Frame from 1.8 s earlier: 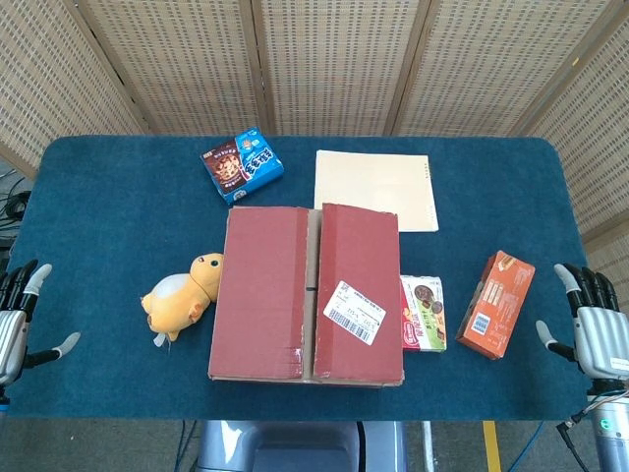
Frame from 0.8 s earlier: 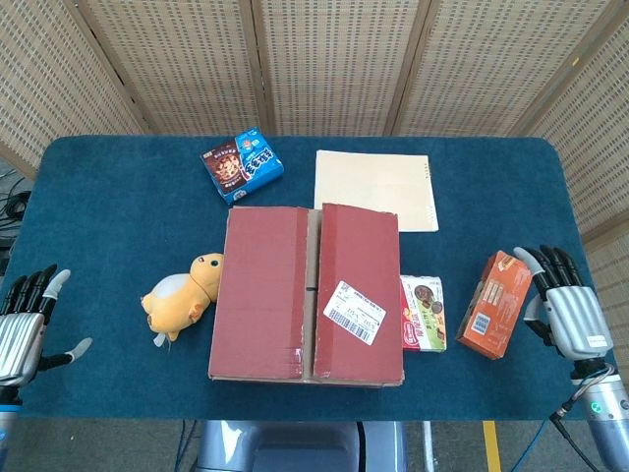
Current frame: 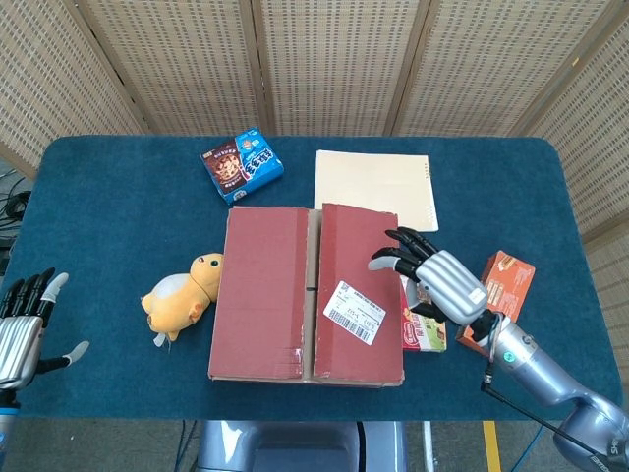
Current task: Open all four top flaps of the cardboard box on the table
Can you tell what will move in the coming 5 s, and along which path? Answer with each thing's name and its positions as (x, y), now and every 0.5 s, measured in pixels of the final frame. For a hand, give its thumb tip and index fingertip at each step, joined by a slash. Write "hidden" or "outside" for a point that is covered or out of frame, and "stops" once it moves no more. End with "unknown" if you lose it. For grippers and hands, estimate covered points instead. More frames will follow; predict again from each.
left robot hand: (87, 343)/(67, 275) (91, 342)/(72, 274) (87, 342)/(67, 275) (87, 344)/(67, 277) (88, 345)/(69, 278) (90, 344)/(71, 276) (92, 342)/(74, 274) (94, 339)/(76, 271) (94, 338)/(77, 271) (99, 336)/(84, 268) (121, 330)/(124, 260)
right robot hand: (411, 282)/(370, 266) (358, 285)/(316, 275) (333, 292)/(293, 285) (335, 297)/(298, 289) (339, 298)/(304, 289) (354, 289)/(319, 278) (376, 276)/(340, 262) (412, 254)/(375, 238) (461, 241)/(426, 219) (500, 238)/(465, 216) (509, 246)/(476, 220)

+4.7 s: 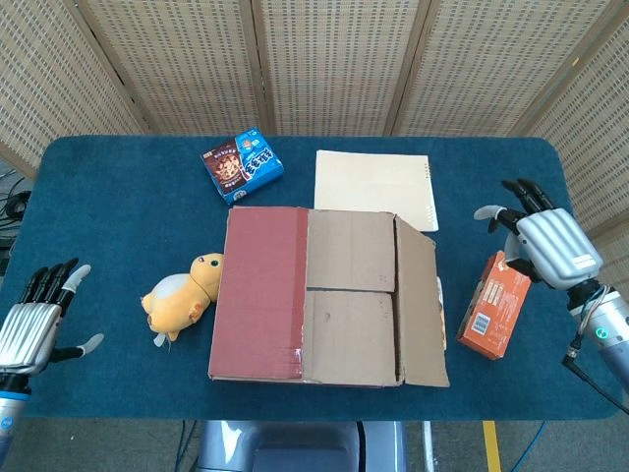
left robot hand: (102, 335)/(89, 266) (134, 326)/(146, 256) (181, 331)/(223, 273) (241, 325)/(289, 288) (283, 319)/(331, 302) (302, 317)/(334, 308) (303, 317)/(322, 314) (297, 307)/(309, 308) (287, 298)/(297, 299) (257, 288)/(272, 285) (195, 284)/(214, 280)
right robot hand: (511, 237)/(476, 215) (507, 253)/(476, 223) (539, 269)/(518, 228) (558, 292)/(544, 248) (571, 297)/(556, 253) (577, 299)/(563, 254) (580, 300)/(567, 255) (581, 298)/(568, 253) (578, 295)/(565, 251) (574, 294)/(561, 250) (563, 293)/(549, 249)

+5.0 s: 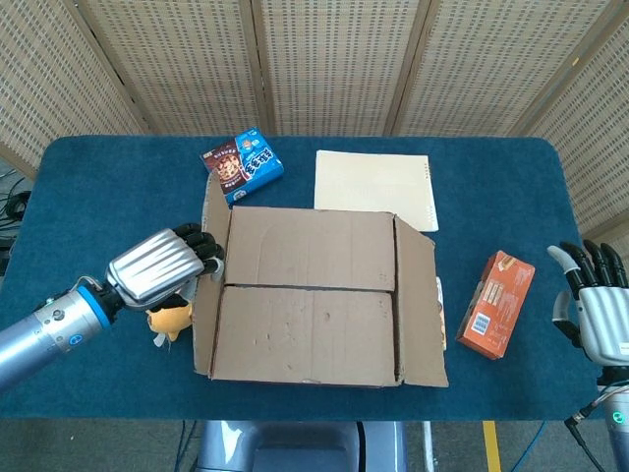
left robot hand: (195, 284)/(214, 280) (146, 281)/(172, 276) (119, 279)/(144, 274) (137, 290)/(157, 251) (185, 290)/(205, 231) (223, 291)/(239, 232) (239, 292)/(256, 233) (248, 287)/(264, 227) (253, 286)/(270, 226) (254, 279)/(269, 214) (246, 248)/(259, 178)
right robot hand: (563, 293)/(549, 249) (557, 292)/(543, 249) (554, 293)/(540, 249) (557, 295)/(543, 251) (562, 297)/(548, 254) (562, 301)/(548, 258) (549, 308)/(532, 266) (527, 314)/(507, 275) (527, 316)/(508, 276) (534, 318)/(515, 276) (536, 318)/(517, 276)

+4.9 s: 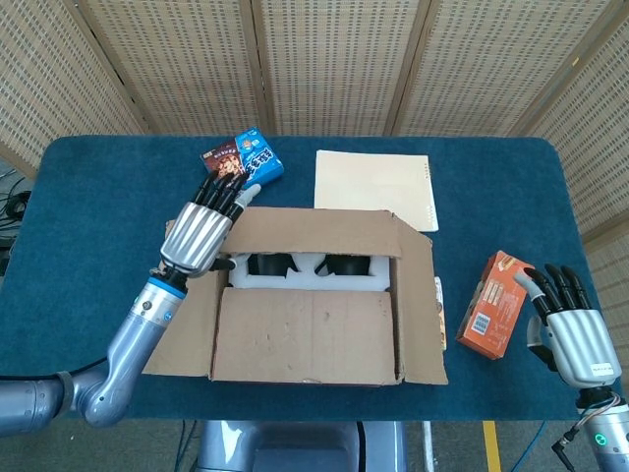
left robot hand: (246, 258)/(259, 187) (248, 212)/(258, 144) (250, 175)/(256, 109) (252, 180)/(258, 117) (257, 222)/(261, 175) (254, 268)/(252, 240) (255, 295)/(249, 272) (243, 304)/(237, 281) (248, 310)/(242, 286) (250, 312)/(246, 289) (248, 311)/(253, 294)

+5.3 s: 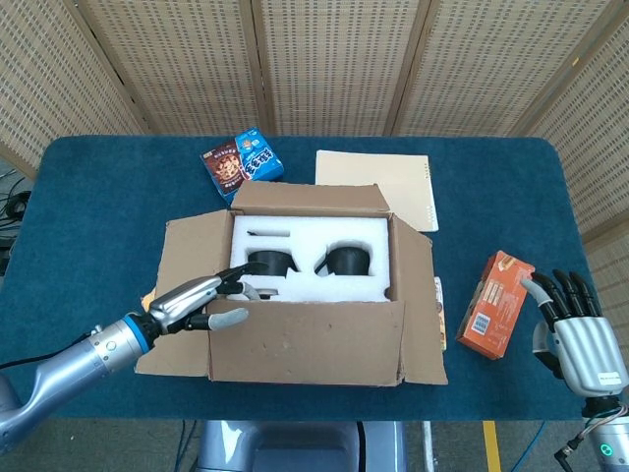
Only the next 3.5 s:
left robot hand: (247, 313)/(258, 301) (233, 344)/(260, 349) (215, 396)/(244, 409) (210, 412)/(233, 422) (189, 362)/(206, 349) (124, 318)/(124, 289) (80, 325)/(69, 294) (78, 337)/(66, 307)

